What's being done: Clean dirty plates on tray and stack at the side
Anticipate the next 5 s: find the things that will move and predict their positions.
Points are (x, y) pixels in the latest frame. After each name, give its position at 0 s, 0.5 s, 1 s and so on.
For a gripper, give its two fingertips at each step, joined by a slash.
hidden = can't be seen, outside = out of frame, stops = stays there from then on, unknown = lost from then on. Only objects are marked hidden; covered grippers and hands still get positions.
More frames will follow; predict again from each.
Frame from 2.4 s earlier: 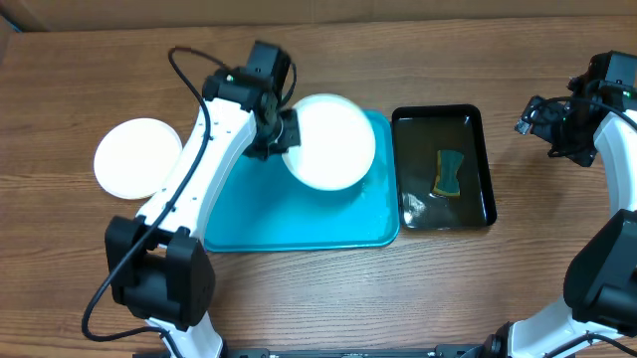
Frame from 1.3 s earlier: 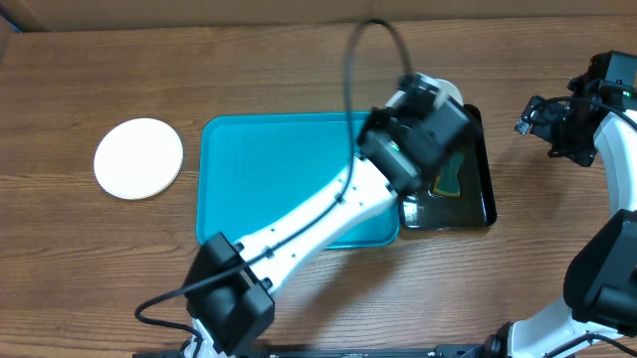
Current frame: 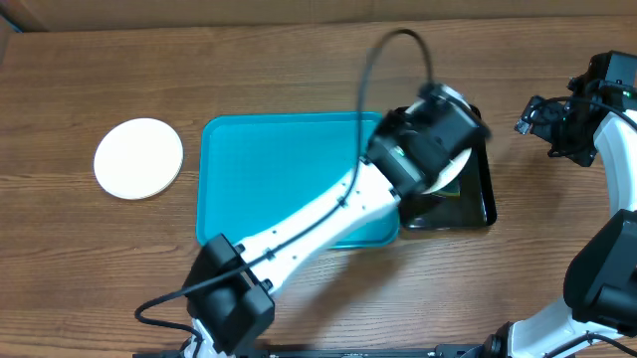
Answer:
white plate: (433, 146) (318, 124) (188, 130) (139, 155) stops
robot's left gripper: (392, 120)/(393, 121) (266, 118)/(266, 118) (125, 156)/(125, 156) (97, 193)/(101, 188) (114, 164)/(130, 142) (185, 142)/(222, 117) (209, 140)/(249, 119) stops
robot's right gripper: (519, 126)/(563, 149) (519, 126)/(563, 149) (519, 126)/(563, 149) (519, 126)/(563, 149) (519, 126)/(563, 149) (519, 126)/(563, 149) (519, 126)/(562, 149) (498, 95)/(550, 111) (488, 152)/(556, 135) (525, 205)/(597, 183) (498, 200)/(564, 184)

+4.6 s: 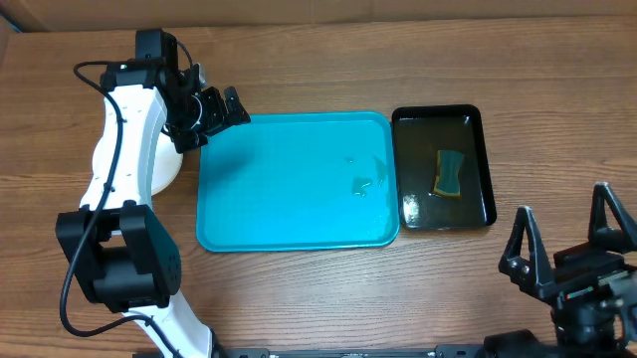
robot's left gripper: (208, 140)/(248, 119) (208, 140)/(248, 119) (208, 140)/(248, 119) (208, 140)/(248, 120) (208, 140)/(248, 119) (208, 140)/(248, 119) (221, 124)/(267, 109) (195, 148)/(256, 153) (147, 246)/(208, 237) (118, 202)/(186, 207) (156, 195)/(212, 195)
robot's right gripper: (525, 206)/(598, 184) (491, 199)/(555, 184) (462, 199)/(515, 190) (454, 207)/(506, 198) stops

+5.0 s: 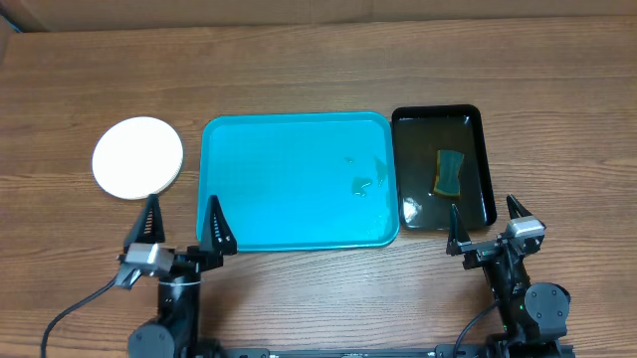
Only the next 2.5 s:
robot's left gripper: (156, 195)/(212, 195) (170, 216)/(218, 205) (176, 211)/(229, 210) stops

